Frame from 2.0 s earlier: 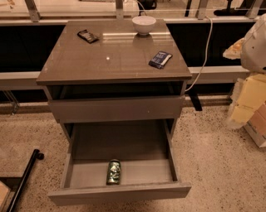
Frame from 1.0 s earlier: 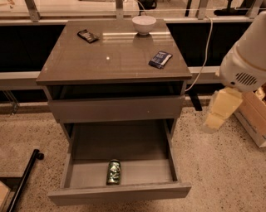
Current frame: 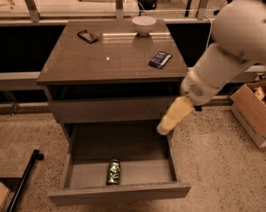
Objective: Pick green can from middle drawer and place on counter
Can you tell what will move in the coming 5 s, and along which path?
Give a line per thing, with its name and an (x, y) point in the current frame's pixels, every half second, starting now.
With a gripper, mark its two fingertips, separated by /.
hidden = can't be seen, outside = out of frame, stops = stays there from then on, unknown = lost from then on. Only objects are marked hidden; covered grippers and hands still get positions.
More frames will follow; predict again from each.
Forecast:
robot gripper: (160, 132)/(190, 95) (139, 132)/(174, 109) (136, 134)/(172, 113) (127, 145)/(164, 135) (121, 147)/(160, 142) (116, 146)/(155, 146) (110, 149)/(147, 157) (109, 153)/(146, 160) (103, 157)/(139, 166) (98, 162)/(133, 172) (101, 167)/(126, 174)

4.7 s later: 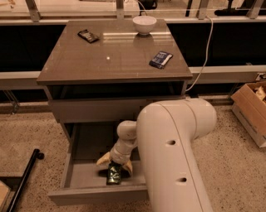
green can: (114, 172) (112, 173) (115, 169) (121, 163) (127, 157) (148, 137) (164, 111) (172, 93) (169, 82) (164, 57) (153, 40)
robot gripper: (98, 164)/(131, 174) (103, 169)/(123, 174) (108, 165)/(123, 169) (114, 157)/(127, 162) (121, 149)/(130, 155) (141, 128)/(151, 134) (156, 101)/(166, 108) (164, 83)/(173, 90) (161, 72)/(169, 78) (155, 49)/(163, 53) (144, 34)/(151, 36)

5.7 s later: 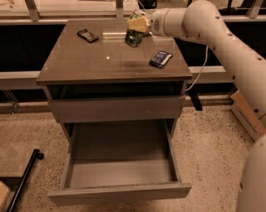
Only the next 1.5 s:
green can: (136, 29) (130, 38) (127, 43) (130, 41)
robot gripper: (128, 24)/(134, 24) (123, 33)/(129, 33) (119, 39)/(126, 38) (122, 40)/(130, 34)

